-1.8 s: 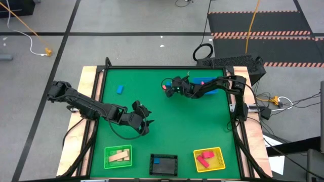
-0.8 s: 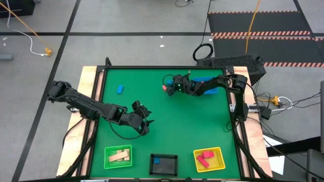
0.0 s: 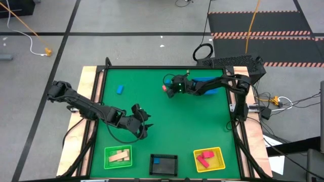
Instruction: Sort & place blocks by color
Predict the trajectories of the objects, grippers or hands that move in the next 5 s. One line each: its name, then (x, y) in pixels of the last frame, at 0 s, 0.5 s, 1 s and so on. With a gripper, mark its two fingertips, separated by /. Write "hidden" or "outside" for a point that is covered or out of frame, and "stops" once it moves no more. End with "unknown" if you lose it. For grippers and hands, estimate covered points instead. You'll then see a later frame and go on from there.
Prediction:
robot's right gripper: (167, 85)/(169, 83) (165, 82)/(169, 77) (165, 80)/(169, 76) (164, 81)/(167, 76) (167, 81)/(170, 78) (169, 81)/(171, 78) (165, 78)/(170, 75) (164, 78)/(169, 76) (165, 80)/(168, 78) (170, 85)/(173, 82) (174, 97)/(176, 94)

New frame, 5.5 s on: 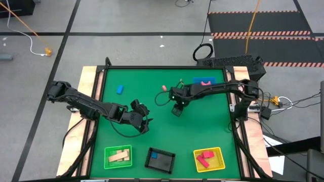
blue half-round block: hidden hidden (163, 162) (161, 163) (159, 164) (155, 162) stops
robot's left gripper: (150, 112)/(153, 119) (146, 111)/(149, 119) (146, 111)/(149, 119) (146, 117)/(148, 124) (145, 114)/(148, 121) (122, 95)/(128, 99) (115, 92)/(121, 95) (116, 89)/(122, 91) (116, 89)/(122, 92) (118, 92)/(121, 93) (129, 97)/(132, 99)
robot's right gripper: (175, 107)/(177, 104) (171, 133)/(172, 129) (164, 163)/(164, 158) (161, 167)/(162, 162) (161, 170)/(161, 161) (164, 145)/(164, 136) (166, 132)/(167, 124) (167, 133)/(168, 124) (167, 133)/(168, 124) (167, 133)/(168, 124) (162, 126)/(165, 119)

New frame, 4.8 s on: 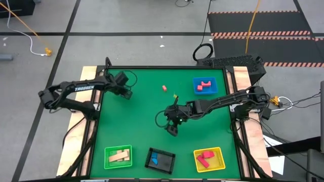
blue rectangular block: hidden (146, 112) (150, 119) (152, 118) (153, 115) (153, 113) (155, 109) (156, 106) (161, 116) (164, 140) (163, 155)
robot's left gripper: (123, 92)/(126, 94) (143, 108)/(145, 111) (150, 121)/(151, 124) (152, 116)/(154, 120) (154, 114)/(155, 118) (155, 111)/(156, 116) (156, 106)/(156, 111) (157, 103)/(158, 109) (154, 101)/(156, 110) (149, 97)/(153, 104) (148, 94)/(153, 100)
robot's right gripper: (164, 128)/(166, 120) (159, 124)/(163, 119) (156, 118)/(159, 116) (154, 118)/(158, 117) (153, 113)/(156, 112) (154, 111)/(156, 109) (155, 107)/(156, 106) (155, 103)/(156, 103) (160, 114)/(160, 113) (163, 143)/(163, 142) (162, 154)/(162, 153)

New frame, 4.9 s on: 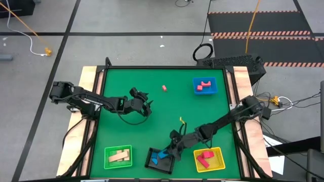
small pink block: (165, 88) (165, 88) (165, 88) (165, 88) (165, 88) (165, 88) (170, 86) (174, 85) (182, 85) (195, 85) (204, 85)
robot's right gripper: (163, 152)/(163, 151) (163, 158)/(163, 155) (157, 134)/(158, 129) (159, 102)/(163, 98) (162, 90)/(168, 87) (158, 91)/(164, 88) (159, 87)/(161, 86) (162, 88)/(162, 87) (185, 85)/(186, 84) (199, 86)/(199, 86) (201, 83)/(204, 82)

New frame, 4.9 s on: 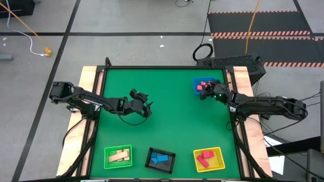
robot's left gripper: (149, 96)/(153, 102) (149, 96)/(153, 102) (146, 96)/(149, 103) (130, 93)/(133, 100) (123, 93)/(127, 100) (131, 100)/(133, 106) stops

